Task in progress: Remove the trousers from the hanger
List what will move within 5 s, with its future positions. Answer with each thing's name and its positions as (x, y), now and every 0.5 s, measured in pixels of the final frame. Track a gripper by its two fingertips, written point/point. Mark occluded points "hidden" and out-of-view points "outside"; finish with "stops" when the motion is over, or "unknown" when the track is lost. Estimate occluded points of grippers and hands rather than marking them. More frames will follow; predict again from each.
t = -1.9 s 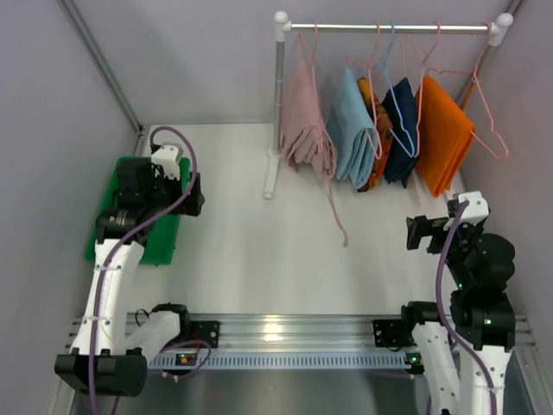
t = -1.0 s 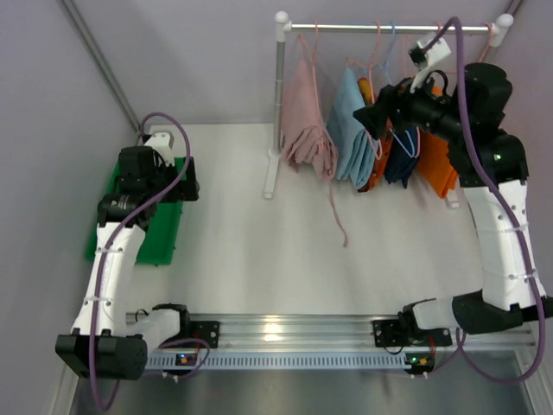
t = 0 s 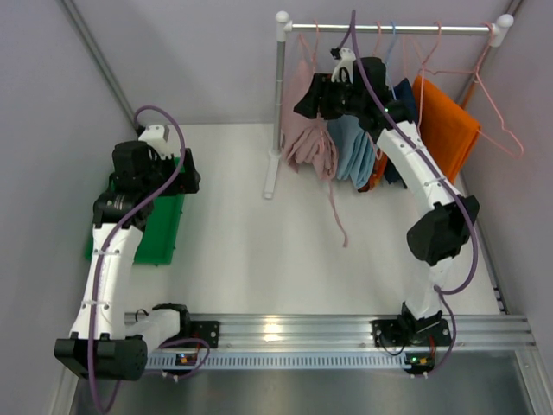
pink trousers: (307, 125) (305, 128) (299, 131) (310, 134) (312, 138) (327, 140) (329, 155) (329, 158) (324, 155) (322, 154) (309, 147)
pink wire hanger: (313, 85) (309, 86) (299, 84) (308, 78) (317, 79) (331, 80) (334, 92) (331, 95) (328, 96) (327, 102) (334, 105)
robot's left gripper: (167, 178)/(199, 177) (170, 178)/(202, 177) (171, 176)/(202, 175) (172, 168)/(203, 168) (174, 158)/(206, 162) (216, 140)/(243, 159) (293, 154)/(316, 183) (312, 153)/(337, 180) (314, 144)/(331, 159) (325, 150)/(325, 150) (300, 126)/(300, 126)
robot's right gripper: (294, 110)/(308, 109) (295, 108)/(296, 108) (291, 105)/(291, 105) (305, 86)/(305, 86) (311, 87)/(311, 87) (327, 89)/(327, 89) (325, 108)/(325, 108) (325, 110)/(325, 111) (322, 114)/(322, 114) (323, 120)/(323, 121) (328, 131)/(328, 131)

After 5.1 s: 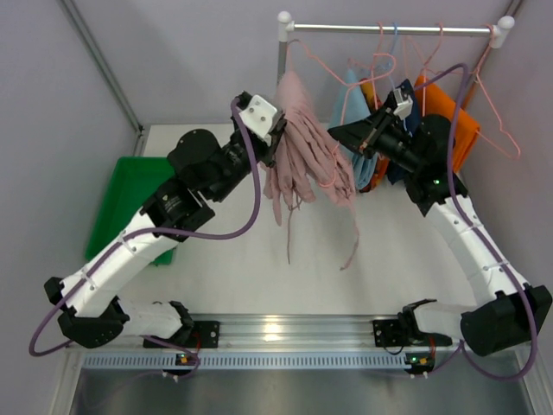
pink trousers: (306, 145) (272, 101) (136, 104) (94, 206) (111, 218) (130, 219) (139, 197) (141, 195) stops
pink wire hanger: (335, 105) (336, 114) (323, 143) (325, 149) (324, 151) (320, 152) (321, 151) (327, 151) (348, 149) (345, 118) (328, 79)
robot's left gripper: (289, 116)/(289, 116) (226, 39)/(226, 39) (67, 40)/(67, 40) (67, 156)/(67, 156) (77, 185)/(77, 185) (108, 176)/(108, 176) (122, 142)/(122, 142) (135, 173)/(156, 173) (110, 126)/(149, 125) (139, 157)/(175, 162) (143, 159)/(178, 163)
robot's right gripper: (329, 131)/(329, 131) (327, 149)/(327, 149) (327, 160)/(327, 160) (329, 165)/(329, 165) (328, 167)/(328, 167) (325, 168)/(325, 168) (325, 165)/(325, 166) (331, 168)/(331, 168) (354, 168)/(354, 168) (345, 132)/(345, 132) (322, 84)/(323, 84)

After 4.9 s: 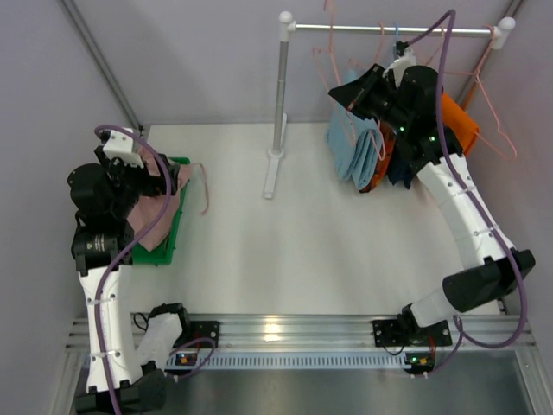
pink wire hanger: (334, 78) (313, 83) (294, 88) (299, 86) stops
pink wire hanger: (368, 93) (368, 93) (368, 93) (368, 93) (368, 93) (368, 93) (368, 93) (367, 94) (364, 94) (363, 90) (368, 76)
robot's left gripper: (142, 159)/(178, 163) (143, 159)/(179, 163) (145, 162)/(180, 165) (156, 166)/(188, 170) stops
robot's right gripper: (330, 92)/(330, 92) (312, 91)/(312, 92) (304, 100)/(315, 107) (350, 126)/(376, 123) (355, 120)/(384, 120) (354, 97)/(383, 100) (347, 101)/(372, 103) (346, 105)/(355, 109) (348, 108)/(348, 109) (347, 101)/(347, 101) (351, 82)/(351, 82)

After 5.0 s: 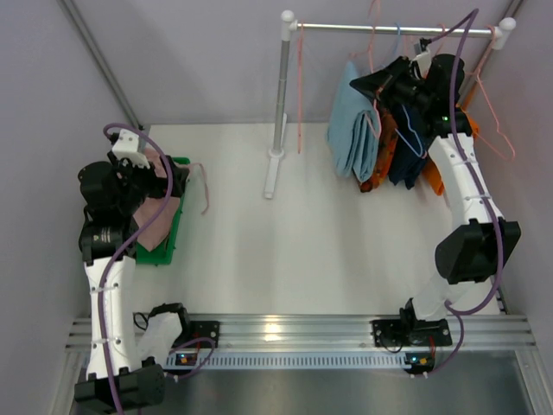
light blue trousers: (353, 125) (360, 124) (365, 129) (369, 136) (371, 145) (373, 149) (371, 148) (372, 145) stops
pink wire hanger: (368, 76) (379, 80) (387, 91) (392, 102) (392, 110) (392, 112) (392, 112) (394, 109) (395, 106) (396, 104) (407, 108)
robot's left gripper: (155, 165)/(187, 169) (164, 145)/(196, 154) (248, 127)/(278, 151) (321, 146)/(354, 171) (341, 134)/(377, 153) (350, 131)/(386, 147) (346, 144)/(379, 160) (348, 135)/(380, 149) (354, 130)/(385, 143) (372, 136)/(375, 138) (357, 126)/(360, 129)
robot's right gripper: (351, 82)/(351, 82) (360, 77)/(360, 78) (367, 99)/(367, 99) (372, 109)/(372, 109) (370, 114)/(370, 114) (369, 115)/(369, 115) (370, 114)/(370, 114) (370, 113)/(370, 113) (372, 110)/(372, 110) (374, 108)/(374, 108) (398, 117)/(398, 117)

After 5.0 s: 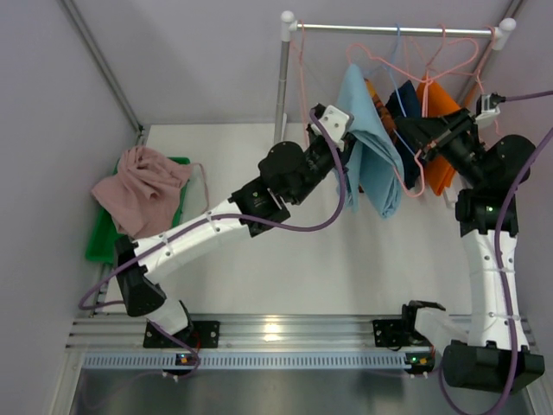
light blue trousers: (370, 144) (378, 120) (382, 105) (228, 68) (111, 158) (97, 214) (125, 211) (143, 208) stops
pink wire hanger: (408, 108) (417, 120) (415, 129) (408, 132) (404, 131) (398, 130) (391, 132) (387, 131) (377, 120) (345, 85) (322, 76)
robot's left gripper: (357, 126)/(360, 128) (375, 81)/(379, 84) (365, 49)/(370, 52) outside (43, 131)/(48, 128) (61, 225)/(64, 222) (100, 195)/(103, 193) (119, 169)/(136, 162) (91, 136)/(126, 123) (110, 150)/(146, 140) (115, 167)/(151, 157)
robot's right gripper: (398, 117)/(398, 118) (401, 130)/(401, 130) (397, 143)/(397, 143) (395, 148)/(395, 148) (388, 149)/(388, 149) (385, 148)/(385, 148) (376, 149)/(376, 149) (374, 147)/(374, 147) (364, 138)/(364, 138) (332, 101)/(332, 101) (308, 94)/(308, 94)

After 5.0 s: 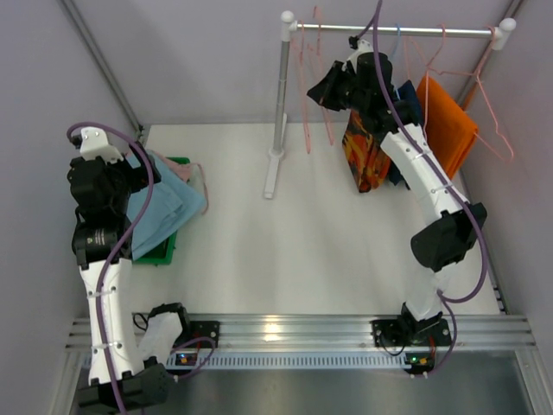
pink wire hanger: (321, 76) (312, 86) (307, 87) (308, 86) (308, 86) (309, 86) (306, 84) stops
orange camouflage trousers: (369, 137) (369, 137) (369, 137) (369, 137) (369, 137) (368, 137) (366, 139) (360, 131) (366, 119) (376, 122) (390, 139)
blue wire hanger: (391, 95) (391, 95) (391, 95) (391, 95) (391, 95) (390, 95) (386, 94) (386, 79) (399, 81) (416, 94) (425, 110)
robot's left gripper: (115, 167)/(151, 157) (118, 168)/(153, 158) (120, 152)/(156, 145) (125, 152)/(161, 146) (129, 156)/(163, 149) (131, 158)/(165, 151) (134, 159)/(167, 152) (132, 158)/(166, 151) (133, 147)/(167, 143) (217, 120)/(251, 139) (321, 147)/(355, 178)
robot's right gripper: (307, 94)/(307, 94) (298, 92)/(309, 94) (325, 93)/(352, 94) (394, 76)/(423, 81) (379, 100)/(395, 106) (368, 100)/(375, 105) (367, 98)/(367, 98) (367, 78)/(367, 78) (379, 67)/(379, 67) (395, 89)/(395, 89) (399, 104)/(399, 104)

